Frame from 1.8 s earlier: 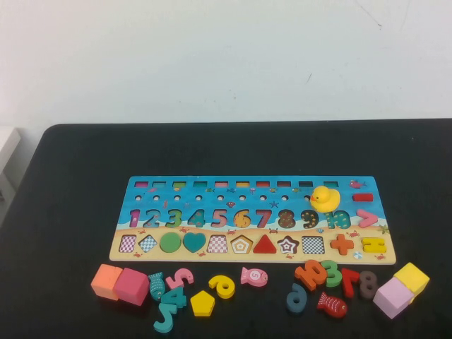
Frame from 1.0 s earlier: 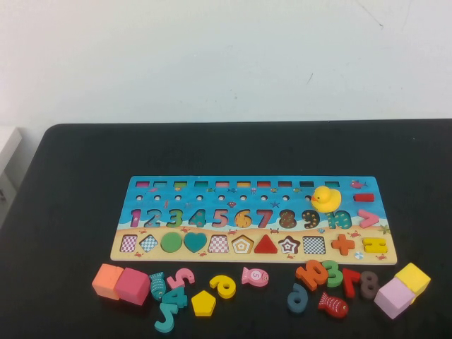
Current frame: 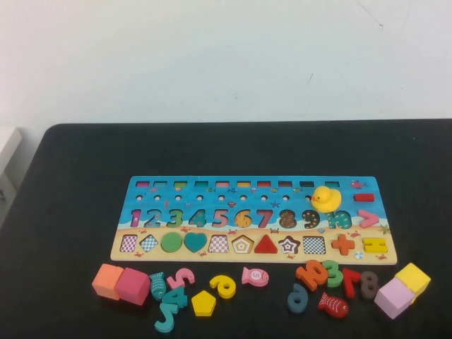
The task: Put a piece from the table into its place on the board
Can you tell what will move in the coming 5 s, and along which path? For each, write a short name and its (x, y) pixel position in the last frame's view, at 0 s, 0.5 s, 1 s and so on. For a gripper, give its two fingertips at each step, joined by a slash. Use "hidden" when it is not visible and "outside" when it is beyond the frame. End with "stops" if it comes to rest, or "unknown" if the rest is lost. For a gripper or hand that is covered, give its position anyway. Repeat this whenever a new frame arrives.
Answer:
robot's left gripper: outside outside (86, 288)/(86, 288) (148, 255)/(152, 281) (208, 285)/(208, 324) (215, 291)/(217, 327) (214, 294)/(216, 330) (211, 286)/(214, 321) (206, 299)/(209, 323) (223, 240)/(232, 260) (245, 232)/(252, 250)

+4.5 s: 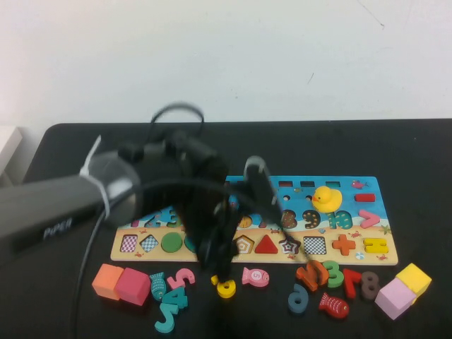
robot's left gripper: (223, 240)/(232, 260) (245, 232)/(252, 250) (251, 241)/(257, 258) (245, 235)/(253, 252) (248, 239)/(257, 255) (248, 232)/(261, 257) (260, 213)/(263, 218) (268, 236)/(268, 236) (258, 231)/(258, 231) (263, 211)/(263, 212) (263, 225)/(263, 225)

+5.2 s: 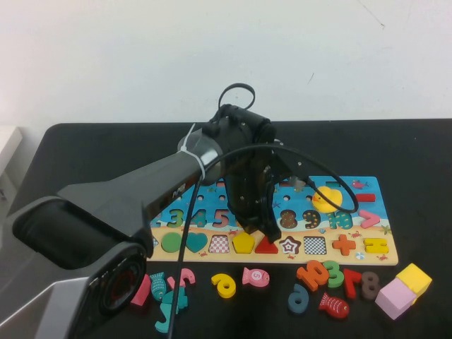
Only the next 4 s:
robot's left gripper: (262, 231)/(262, 231) (264, 223)/(264, 223) (264, 131)/(264, 131) (205, 218)/(205, 218) (117, 257)/(117, 257) (34, 315)/(34, 315) outside outside outside

